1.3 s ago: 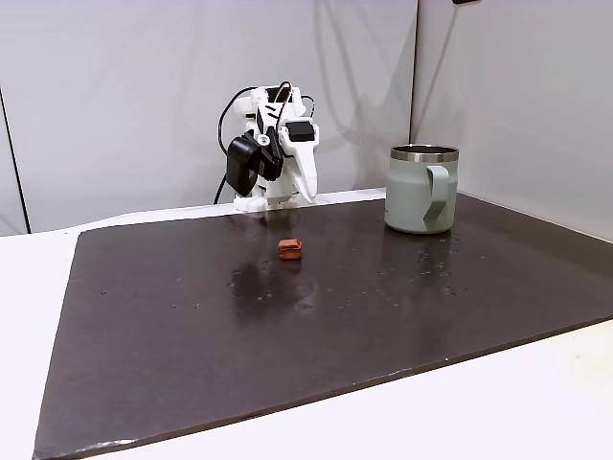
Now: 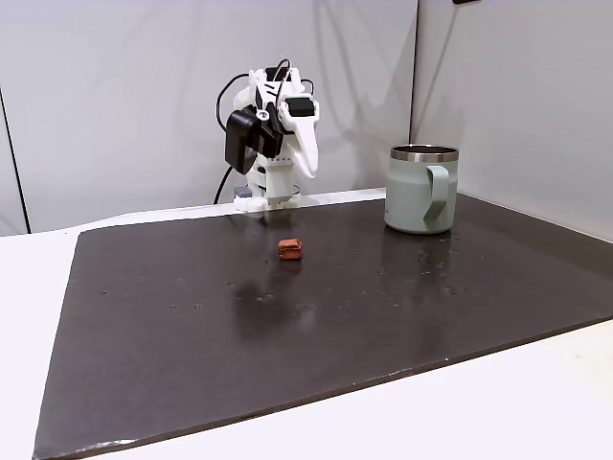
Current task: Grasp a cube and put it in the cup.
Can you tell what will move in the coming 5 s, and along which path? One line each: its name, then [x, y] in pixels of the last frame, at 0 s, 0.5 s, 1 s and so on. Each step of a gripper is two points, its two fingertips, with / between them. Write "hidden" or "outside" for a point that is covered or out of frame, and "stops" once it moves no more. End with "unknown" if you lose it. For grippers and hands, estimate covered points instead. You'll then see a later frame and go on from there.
white robot gripper: [313, 177]/[310, 177] [300, 181]/[298, 180] [287, 185]/[285, 184] [274, 189]/[273, 187] [293, 192]/[291, 189] [294, 205]/[290, 198] [293, 224]/[288, 215] [290, 249]/[285, 236] [290, 262]/[285, 246] [292, 263]/[287, 249] [297, 255]/[293, 244]

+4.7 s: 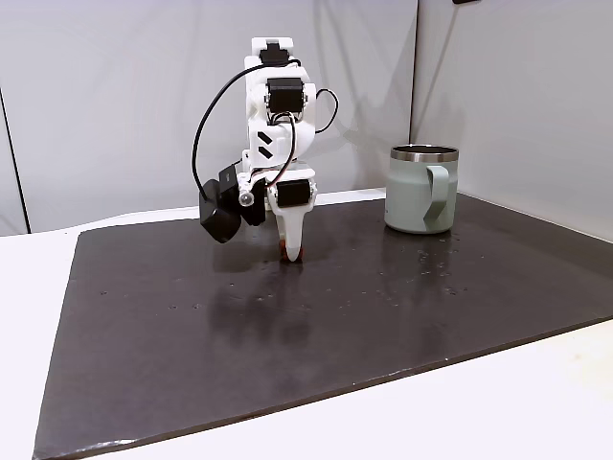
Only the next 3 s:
small red-brown cube: [291, 250] [297, 240] [314, 166] [320, 117] [370, 108] [409, 109] [418, 123]
white robot gripper: [293, 261]/[289, 250] [299, 251]/[295, 241] [317, 173]/[312, 168] [324, 121]/[318, 119] [380, 111]/[364, 111] [422, 111]/[402, 112] [429, 126]/[409, 126]

